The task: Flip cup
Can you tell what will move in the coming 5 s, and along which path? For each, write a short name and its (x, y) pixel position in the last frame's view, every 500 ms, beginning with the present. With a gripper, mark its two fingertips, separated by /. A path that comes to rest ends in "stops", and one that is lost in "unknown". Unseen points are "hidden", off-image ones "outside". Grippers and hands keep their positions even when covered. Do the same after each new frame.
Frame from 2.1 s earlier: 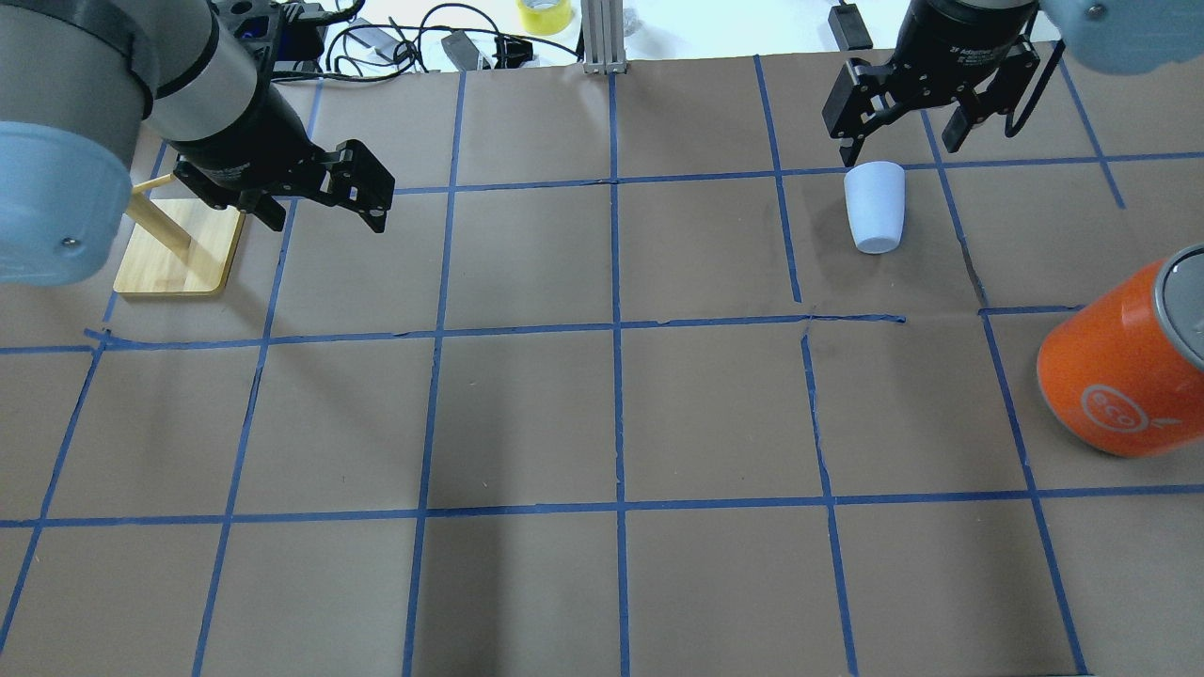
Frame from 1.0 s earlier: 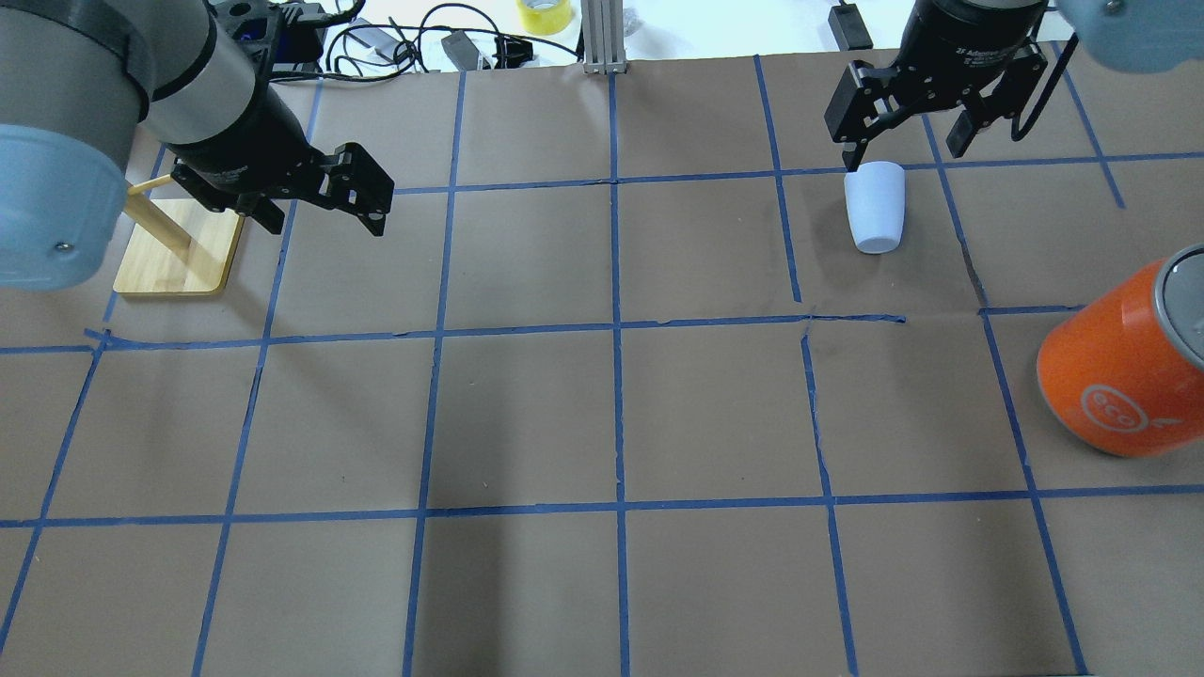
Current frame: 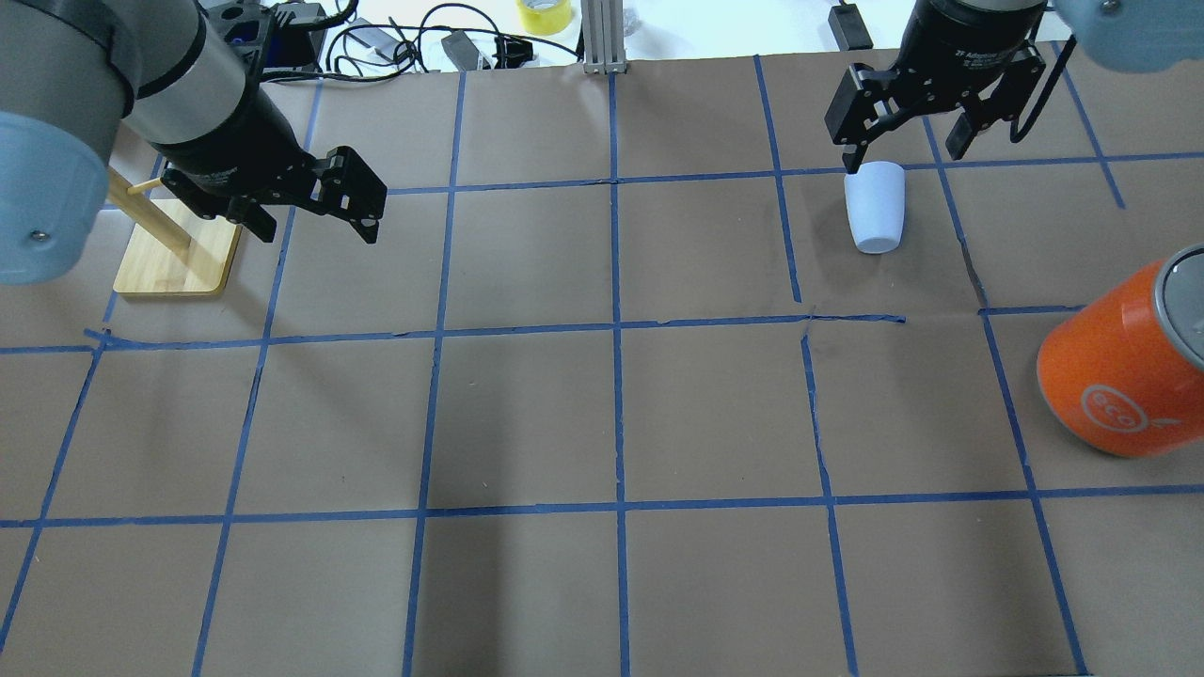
robot's right gripper: (852, 166)/(947, 153) (844, 164)/(935, 153) (846, 151)/(926, 142) (861, 156)/(931, 151) (844, 178)/(908, 181) (838, 192)/(900, 195) (836, 199)/(898, 202) (840, 188)/(894, 190) (778, 172)/(832, 164) (661, 186)/(709, 160) (581, 239)/(608, 194)

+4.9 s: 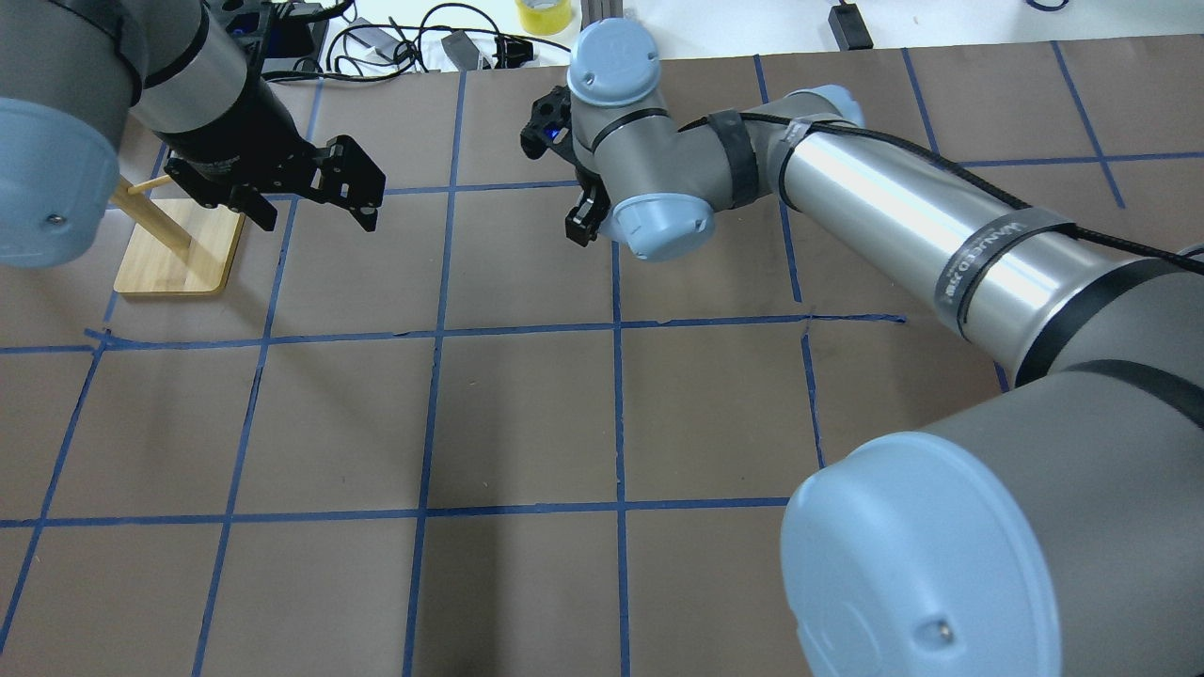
robot's left gripper: (278, 223)/(369, 222) (276, 222)/(368, 221) (275, 222)/(366, 221) (251, 221)/(342, 217) (250, 221)/(341, 217) (250, 223)/(342, 219) (253, 223)/(343, 219) (322, 207)/(397, 195) (422, 248)/(476, 233) (472, 287)/(516, 268) (513, 283)/(540, 264)
robot's right gripper: (590, 233)/(620, 189) (529, 275)/(538, 222) (521, 293)/(522, 240) (510, 318)/(508, 266) (508, 322)/(507, 271) (506, 319)/(504, 258) (533, 280)/(535, 216) (694, 202)/(713, 139) (795, 175)/(852, 129) (804, 164)/(893, 150) (808, 151)/(900, 139)

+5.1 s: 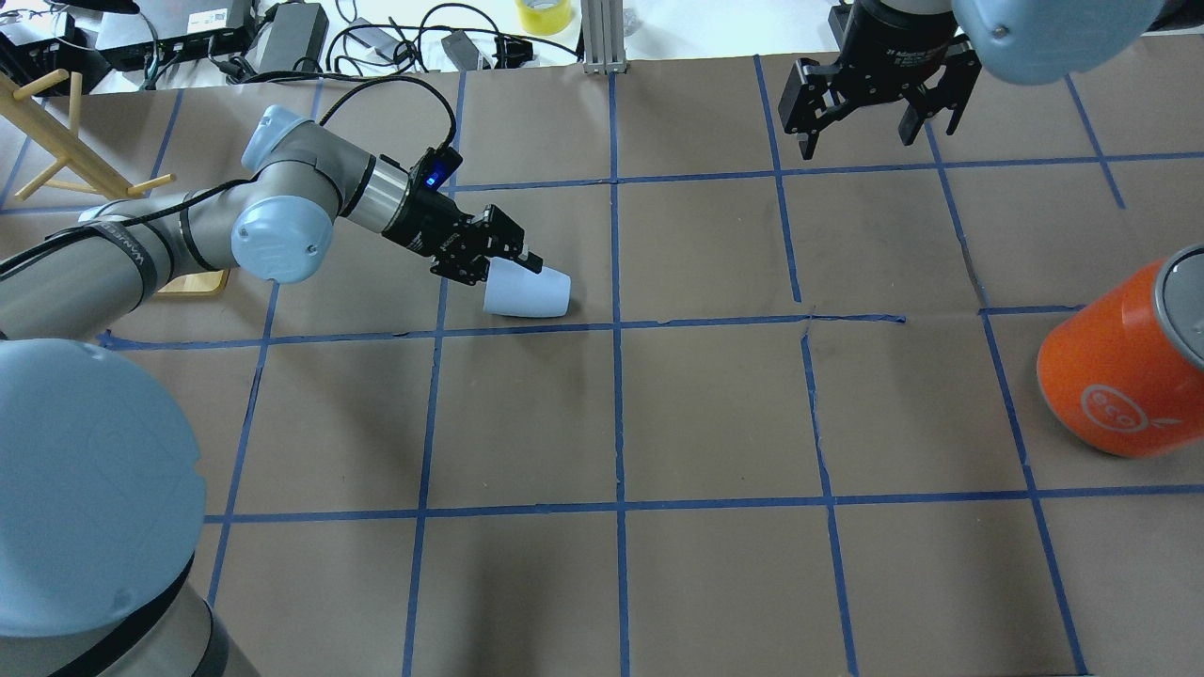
pale blue cup: (527, 290) (510, 268) (430, 216) (355, 203) (339, 216) (340, 224) stops
robot's left gripper: (518, 281)/(539, 265) (523, 248)/(525, 246) (442, 197)/(445, 196) (368, 181)/(371, 181) (362, 210)/(365, 210) (358, 217)/(369, 219) (335, 184)/(397, 193) (304, 159)/(386, 168) (304, 178)/(395, 181) (296, 189)/(390, 192) (292, 185)/(387, 187)

